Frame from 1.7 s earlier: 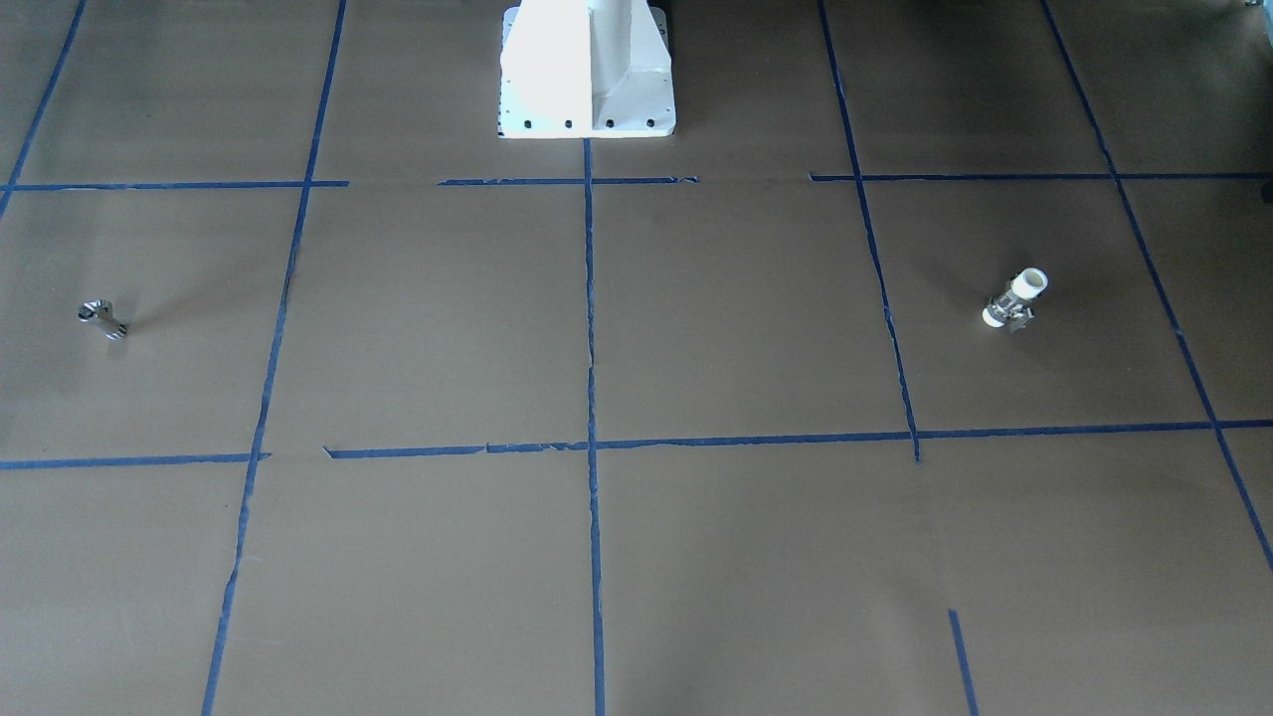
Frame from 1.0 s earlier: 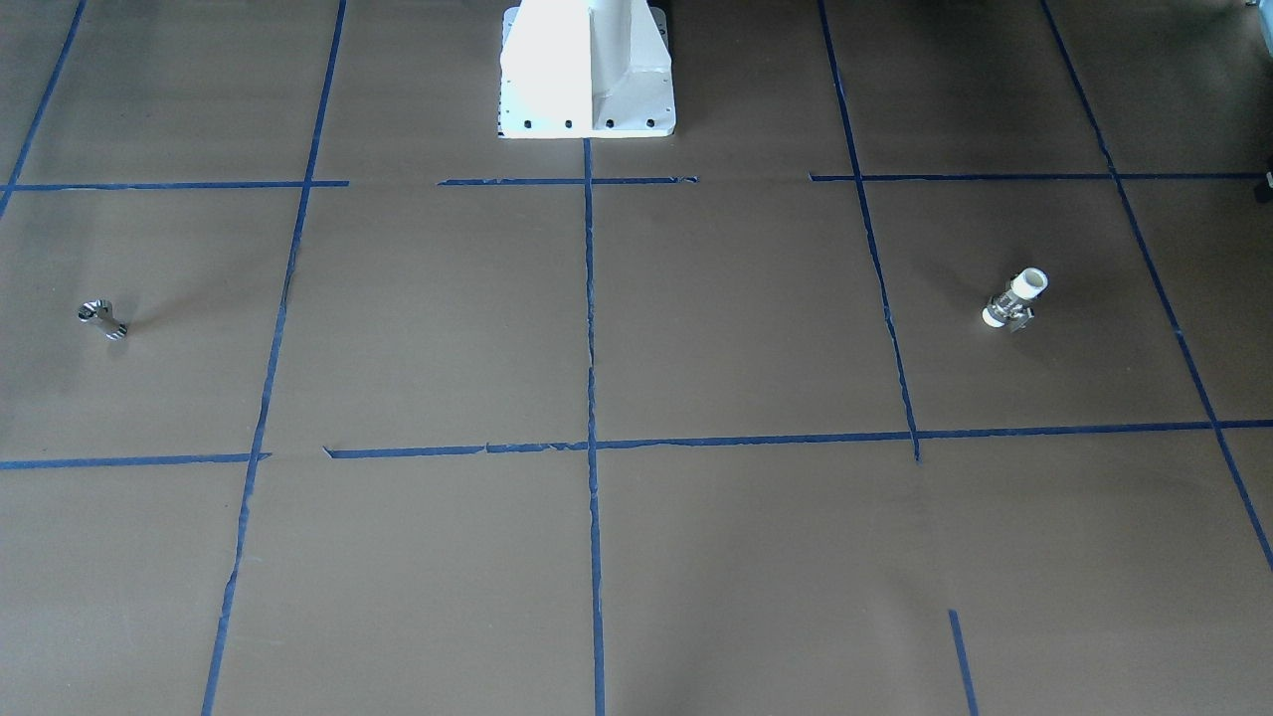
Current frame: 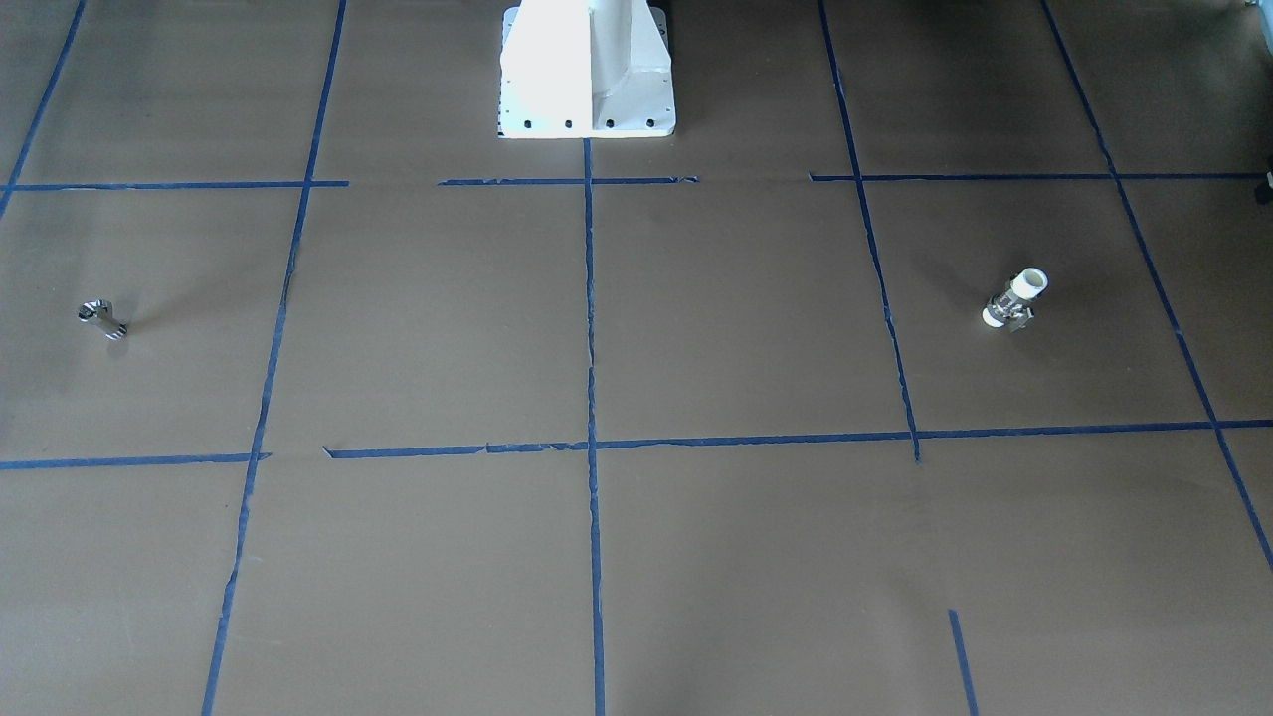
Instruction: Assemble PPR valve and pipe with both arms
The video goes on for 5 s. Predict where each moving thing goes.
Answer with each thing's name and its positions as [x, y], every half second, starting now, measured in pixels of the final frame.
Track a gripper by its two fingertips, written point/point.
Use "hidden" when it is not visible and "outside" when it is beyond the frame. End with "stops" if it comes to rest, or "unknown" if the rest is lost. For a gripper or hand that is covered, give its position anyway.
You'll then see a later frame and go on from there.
white and metal PPR valve: [1014, 300] [1014, 300] [1014, 300] [1014, 300] [1014, 300] [1011, 299] [1005, 298] [999, 296] [860, 289] [714, 282] [628, 284]
robot's left gripper: outside/[1262, 206] outside/[1211, 220] [1130, 253]/[1064, 250] [1063, 264]/[998, 264] [1061, 275]/[995, 276] [1048, 283]/[999, 284] [1032, 285]/[1007, 285] [1011, 282]/[986, 280] [892, 279]/[865, 275] [731, 255]/[704, 251] [612, 273]/[585, 271]

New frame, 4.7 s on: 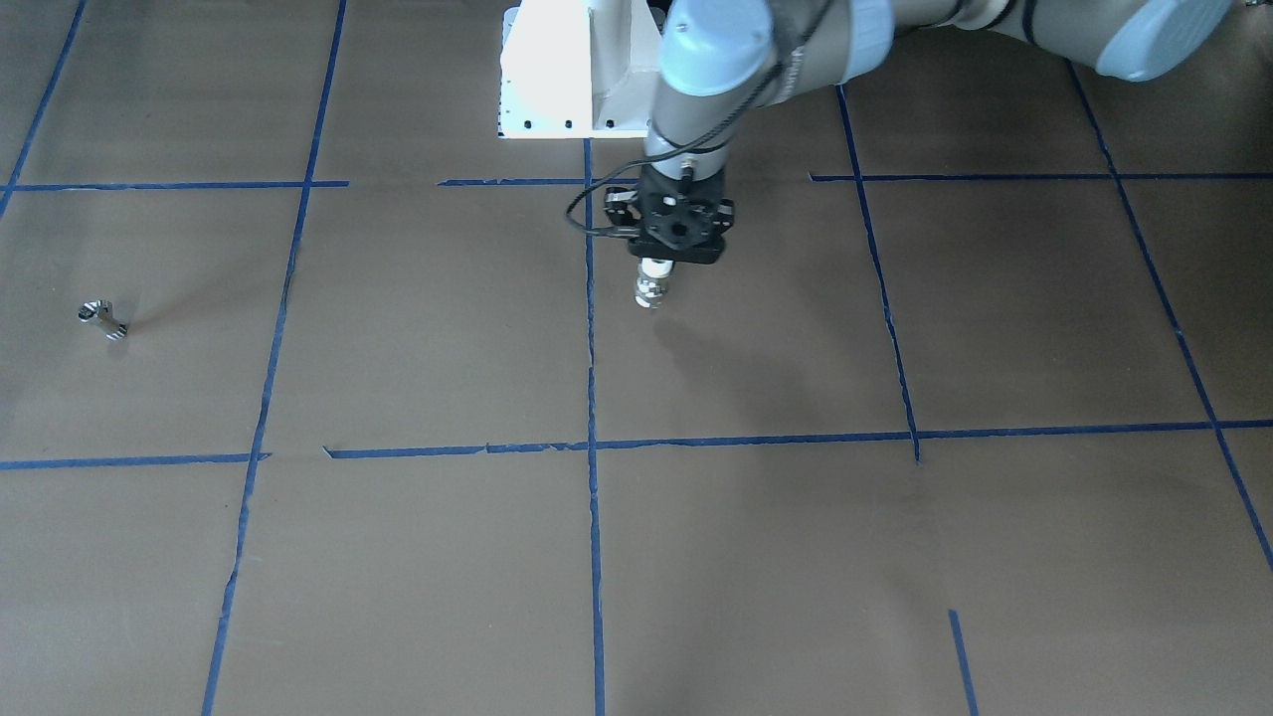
white and metal PPR valve: [654, 278] [611, 288] [582, 295] stops
robot's left gripper: [674, 260]/[647, 257] [592, 278]/[565, 276] [591, 281]/[565, 279] [592, 282]/[566, 280] [596, 283]/[567, 281] [615, 277]/[546, 271] [636, 250]/[562, 240] [699, 238]/[624, 228] [717, 234]/[641, 225] [723, 236]/[649, 227] [734, 238]/[660, 228]
robot's right gripper: outside outside outside outside outside outside outside [73, 293]/[1, 305] [121, 308]/[50, 319] [125, 312]/[68, 322] [120, 319]/[91, 324]

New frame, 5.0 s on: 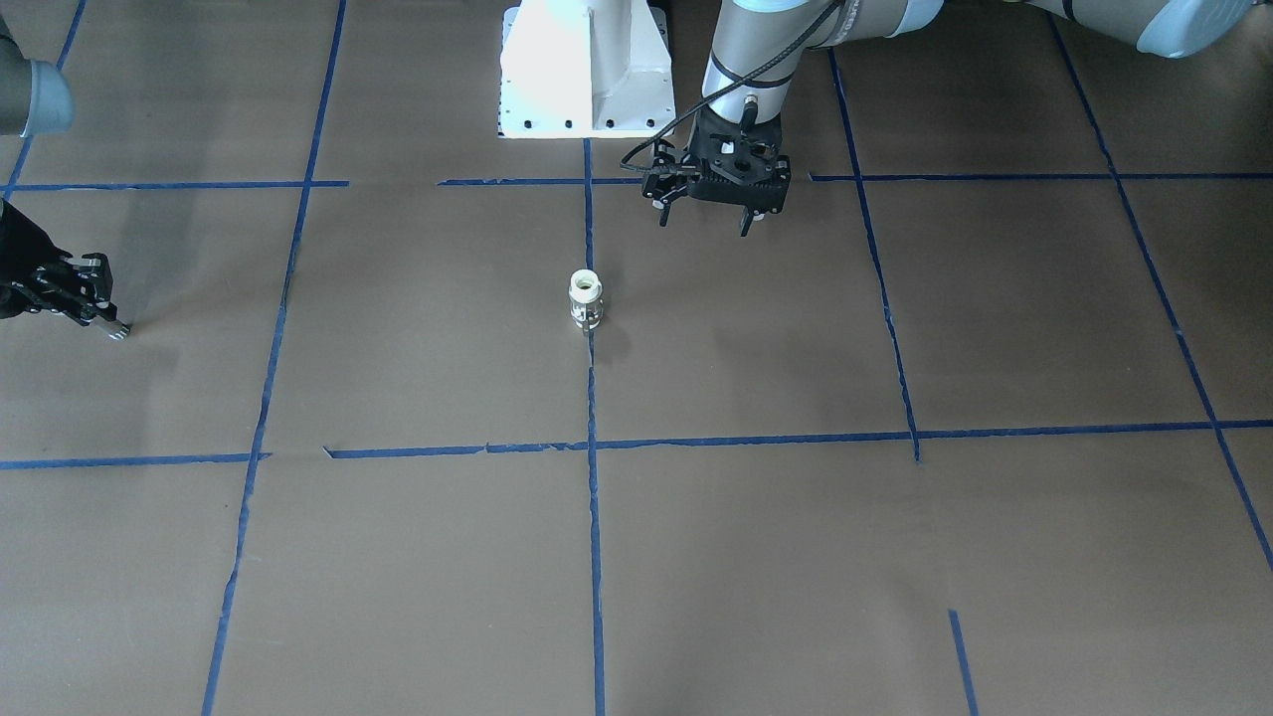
small chrome pipe fitting: [103, 318] [176, 310] [249, 301] [428, 288] [592, 275] [588, 271] stops
robot's left gripper: [735, 238]/[661, 228] [736, 235]/[662, 226] [769, 219]/[696, 209] [797, 215]/[725, 208] stops
robot's right gripper: [120, 319]/[92, 324] [129, 310]/[108, 315] [290, 292]/[271, 296] [539, 253]/[518, 253] [612, 270]/[590, 267] [600, 264]/[579, 259] [599, 267]/[578, 261] [595, 267]/[575, 261] [594, 267]/[573, 261] [599, 261]/[579, 256] [603, 263]/[572, 255]

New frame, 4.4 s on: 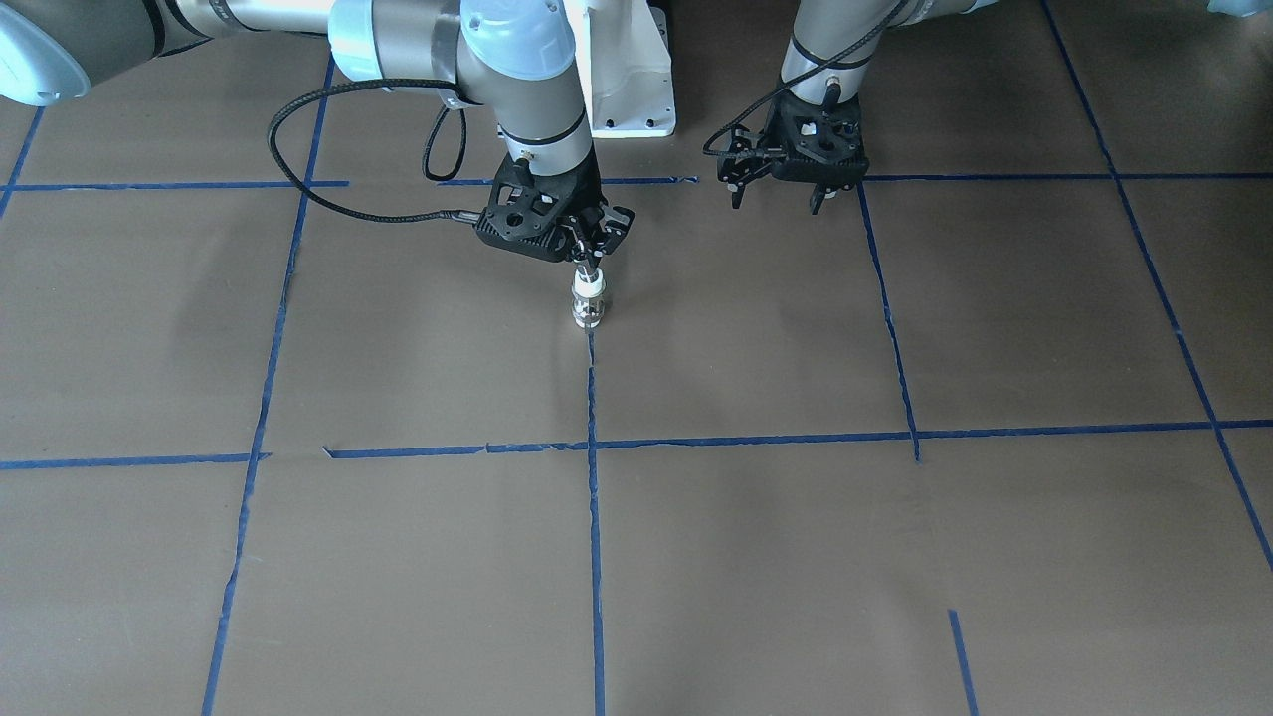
robot's left gripper: [805, 216]/[734, 211] [806, 216]/[734, 211] [806, 216]/[735, 210] [806, 214]/[734, 209] [827, 206]/[754, 199] [909, 206]/[834, 197] [1078, 213]/[997, 194] outside/[1196, 200] outside outside outside
robot's right gripper: [599, 262]/[578, 257] [604, 262]/[573, 254] [604, 265]/[568, 256] [618, 260]/[555, 245] [518, 230]/[446, 219] [294, 249]/[213, 245] outside outside outside outside outside

